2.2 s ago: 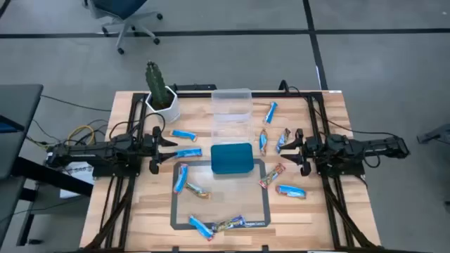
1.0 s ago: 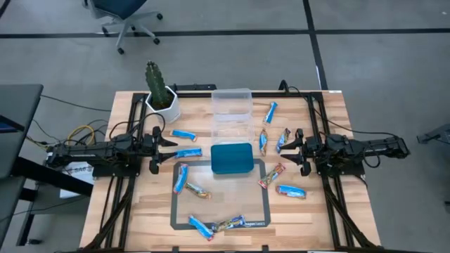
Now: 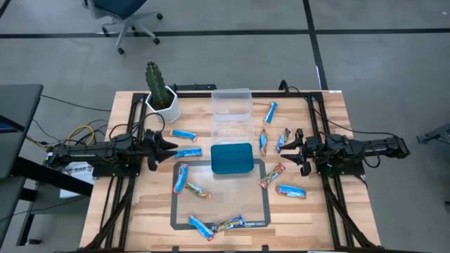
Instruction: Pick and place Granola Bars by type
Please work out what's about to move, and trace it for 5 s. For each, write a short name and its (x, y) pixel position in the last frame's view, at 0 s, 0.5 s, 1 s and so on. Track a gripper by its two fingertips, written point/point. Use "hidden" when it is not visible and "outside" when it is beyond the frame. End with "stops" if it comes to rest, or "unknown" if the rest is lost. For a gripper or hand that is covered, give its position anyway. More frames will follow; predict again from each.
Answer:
gold-wrapped granola bar: (198, 190) (198, 190) (198, 190) (198, 190) (198, 190) (198, 190) (199, 190) (199, 190) (197, 178) (194, 159) (196, 135)
robot's left gripper: (178, 147)/(177, 152) (178, 146)/(177, 149) (179, 142)/(181, 144) (195, 159)/(195, 167) (193, 181)/(191, 189) (196, 184)/(193, 192) (196, 187)/(193, 194) (197, 188)/(196, 192) (202, 190)/(201, 193) (204, 169)/(204, 171) (198, 136)/(198, 138)

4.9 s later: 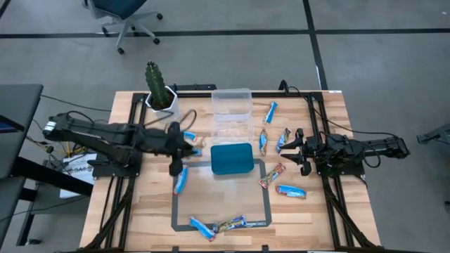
gold-wrapped granola bar: (192, 145) (208, 110) (221, 89) (228, 93) (231, 100) (235, 105) stops
robot's left gripper: (197, 147)/(198, 149) (207, 109)/(208, 110) (224, 86)/(225, 87) (226, 97)/(227, 99) (225, 99)/(226, 101) (224, 98)/(227, 102) (208, 104)/(210, 109) (180, 132)/(180, 137) (184, 133)/(184, 140) stops

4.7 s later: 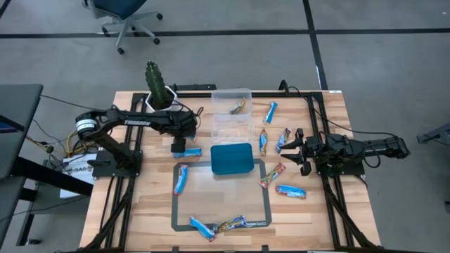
blue granola bar: (184, 134) (184, 135) (187, 129) (194, 115) (205, 104) (223, 95) (234, 94) (232, 102) (232, 105) stops
robot's left gripper: (185, 131)/(185, 139) (185, 134)/(185, 138) (186, 133)/(186, 134) (192, 115)/(193, 116) (206, 97)/(207, 97) (231, 84)/(231, 85) (232, 95)/(233, 96) (231, 94)/(233, 98) (232, 95)/(234, 99) (231, 103)/(233, 107) (214, 114)/(216, 119)

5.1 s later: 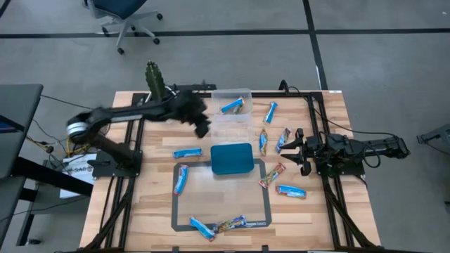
robot's left gripper: (208, 119)/(210, 123) (190, 138)/(191, 143) (183, 144)/(183, 149) (177, 144)/(177, 149) stops
robot's right gripper: (281, 155)/(280, 149) (281, 155)/(280, 149) (281, 155)/(280, 149) (281, 155)/(280, 149) (281, 155)/(280, 149) (281, 155)/(280, 149) (283, 155)/(281, 151) (285, 142)/(283, 140) (274, 123)/(277, 122) (266, 116)/(271, 114) (268, 116)/(273, 115)

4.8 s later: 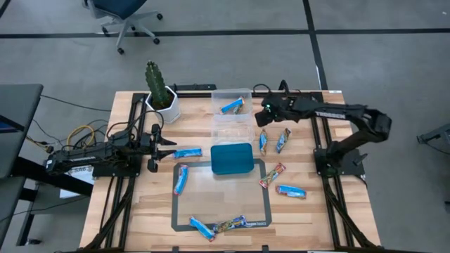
blue granola bar: hidden hidden hidden (270, 113) (268, 112) (267, 112) (263, 99) (242, 95) (232, 97) (233, 101) (234, 105)
robot's right gripper: (266, 116)/(271, 114) (268, 114)/(274, 114) (266, 116)/(270, 117) (268, 116)/(272, 116) (264, 116)/(267, 117) (266, 117)/(266, 117) (267, 99)/(267, 99) (241, 103)/(241, 103) (234, 103)/(234, 103) (235, 101)/(237, 99) (254, 101)/(258, 98)

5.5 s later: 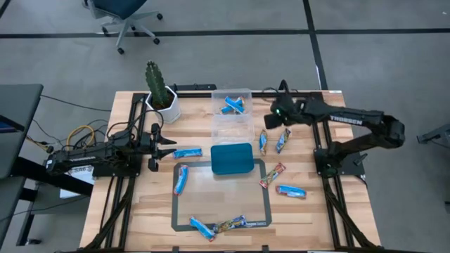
blue and brown granola bar: (263, 142) (263, 142) (264, 142) (265, 140) (265, 128) (258, 111) (242, 97) (230, 102) (224, 108) stops
robot's right gripper: (275, 121)/(281, 120) (262, 138)/(269, 137) (259, 141)/(266, 140) (261, 142)/(264, 142) (262, 136)/(263, 135) (255, 103)/(256, 103) (235, 96)/(236, 94) (233, 97)/(234, 94) (229, 106)/(231, 100) (248, 116)/(250, 111) (284, 138)/(288, 134)

